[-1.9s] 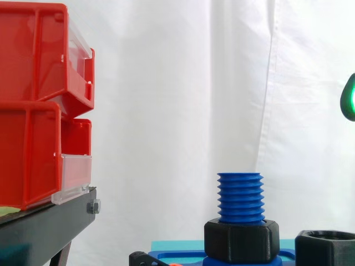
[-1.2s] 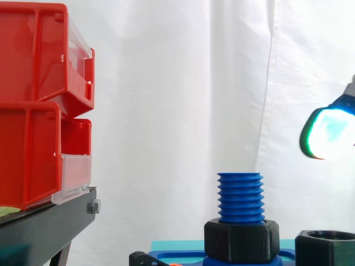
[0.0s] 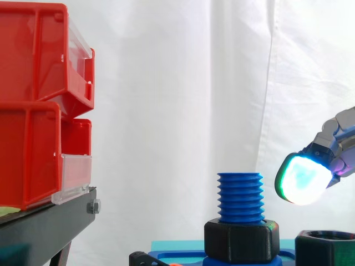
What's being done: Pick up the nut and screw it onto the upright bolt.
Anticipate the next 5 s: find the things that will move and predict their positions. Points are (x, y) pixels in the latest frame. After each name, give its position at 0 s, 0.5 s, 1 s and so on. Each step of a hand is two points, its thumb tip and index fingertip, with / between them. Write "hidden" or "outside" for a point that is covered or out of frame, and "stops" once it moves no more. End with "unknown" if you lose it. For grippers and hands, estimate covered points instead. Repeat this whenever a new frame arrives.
five-fingered robot hand: (354, 169)/(290, 195) (354, 166)/(289, 185) (354, 175)/(303, 187) (354, 186)/(310, 196) (354, 195)/(306, 206) (354, 208)/(301, 220) (354, 213)/(297, 224) (354, 216)/(296, 227) (354, 220)/(296, 230) (354, 227)/(300, 237) (354, 240)/(320, 253)

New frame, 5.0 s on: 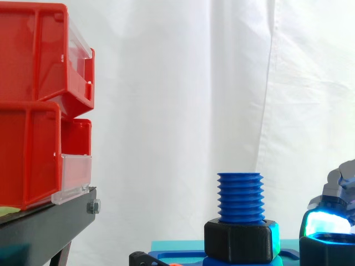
black hex nut: (336, 253) (336, 250) (339, 233) (336, 164) (288, 92) (245, 108) (242, 141) (239, 155) (238, 160) (238, 166) (237, 169)
five-fingered robot hand: (354, 240)/(320, 253) (354, 236)/(323, 252) (354, 216)/(325, 237) (354, 143)/(320, 180) (308, 68)/(265, 119) (265, 86)/(225, 131) (261, 122)/(224, 156) (258, 138)/(223, 172) (257, 145)/(222, 178) (262, 152)/(222, 182) (268, 169)/(221, 191)

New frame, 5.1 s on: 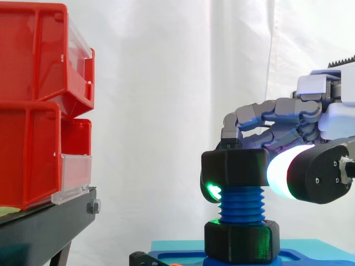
black hex nut: (237, 168) (237, 168) (238, 168) (239, 169) (239, 169) (240, 169) (242, 171) (243, 177) (243, 176) (240, 178) (238, 179)
five-fingered robot hand: (269, 173)/(221, 194) (273, 172)/(210, 193) (275, 148)/(195, 175) (276, 107)/(177, 147) (274, 35)/(161, 123) (261, 54)/(157, 160) (257, 77)/(168, 183) (251, 81)/(180, 182) (248, 96)/(203, 194) (241, 87)/(219, 183) (235, 57)/(186, 150)

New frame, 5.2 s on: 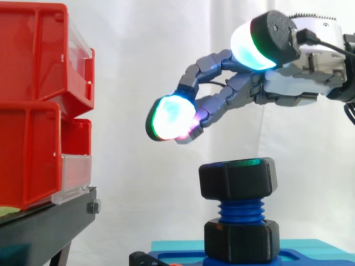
five-fingered robot hand: (233, 43)/(161, 134) (237, 67)/(160, 165) (241, 88)/(165, 189) (247, 106)/(183, 202) (246, 116)/(200, 204) (243, 117)/(221, 203) (239, 87)/(199, 172) (236, 61)/(177, 150) (238, 59)/(175, 155) (244, 81)/(184, 169) (248, 101)/(196, 182)

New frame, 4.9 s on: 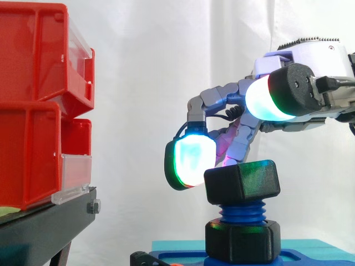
black hex nut: (242, 182) (241, 187) (241, 190) (241, 190) (241, 190) (241, 190) (243, 189) (245, 188) (244, 189) (242, 192) (241, 192)
five-fingered robot hand: (248, 99)/(191, 181) (251, 108)/(219, 187) (240, 62)/(232, 140) (242, 68)/(198, 149) (245, 73)/(164, 158) (252, 95)/(158, 177) (256, 99)/(167, 185) (258, 99)/(179, 189) (257, 103)/(193, 192) (256, 94)/(227, 182) (253, 72)/(195, 161)

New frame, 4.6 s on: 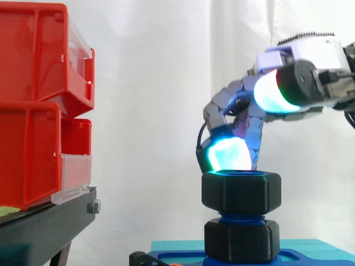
black hex nut: (241, 192) (241, 192) (241, 192) (242, 192) (244, 191) (251, 190) (251, 190) (245, 192) (241, 194) stops
five-fingered robot hand: (256, 91)/(235, 180) (252, 67)/(185, 156) (254, 53)/(152, 149) (265, 63)/(154, 166) (275, 81)/(166, 185) (280, 101)/(179, 198) (277, 105)/(194, 202) (275, 108)/(215, 203) (272, 87)/(235, 180) (261, 43)/(194, 137) (272, 39)/(155, 136)

